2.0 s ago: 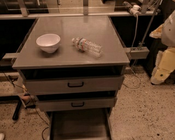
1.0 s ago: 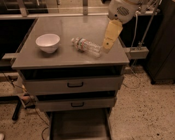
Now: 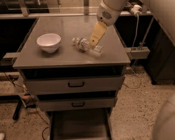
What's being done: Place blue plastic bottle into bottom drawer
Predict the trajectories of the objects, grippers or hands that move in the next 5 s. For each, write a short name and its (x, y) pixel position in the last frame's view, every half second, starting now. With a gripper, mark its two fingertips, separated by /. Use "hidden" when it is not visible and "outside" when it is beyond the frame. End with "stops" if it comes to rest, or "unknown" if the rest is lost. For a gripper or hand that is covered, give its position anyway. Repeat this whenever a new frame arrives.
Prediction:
clear plastic water bottle: (88, 47) (88, 47) (88, 47) (88, 47) (88, 47) (88, 47) (91, 49) (96, 51) (101, 54) (113, 68) (118, 77)
robot gripper with yellow fingers: (91, 48)/(99, 22) (86, 49)/(95, 25) (83, 51)/(92, 31) (82, 54)/(92, 35) (82, 55)/(91, 39) (85, 53)/(90, 44) (89, 54)/(93, 47) (95, 57)/(98, 50) (100, 60)/(103, 52) (110, 75)/(113, 67) (115, 84)/(118, 76)

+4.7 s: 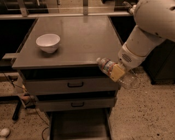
clear plastic water bottle: (117, 73) (119, 79) (116, 96) (113, 112) (113, 113) (105, 122) (98, 127) (96, 130) (94, 133) (92, 133) (91, 133)
robot gripper with yellow fingers: (114, 81)/(117, 72) (115, 86)/(119, 78) (113, 103)/(116, 95) (110, 118)/(113, 111) (110, 120)/(113, 113) (100, 128)/(104, 121) (93, 130)/(97, 125) (91, 134)/(95, 129) (89, 138)/(93, 132) (88, 137)/(91, 132) (86, 137)/(90, 132)

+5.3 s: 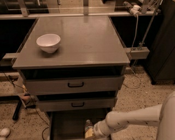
clear plastic water bottle: (90, 133) (88, 135) (86, 136) (84, 132) (83, 129) (82, 128) stops
robot gripper with yellow fingers: (85, 137)/(89, 132) (83, 137)/(87, 134) (82, 139)/(86, 136) (80, 134)/(84, 132) (78, 131)/(82, 130) (78, 129)/(81, 130) (78, 127)/(81, 129) (78, 127)/(81, 129) (77, 128)/(81, 129) stops

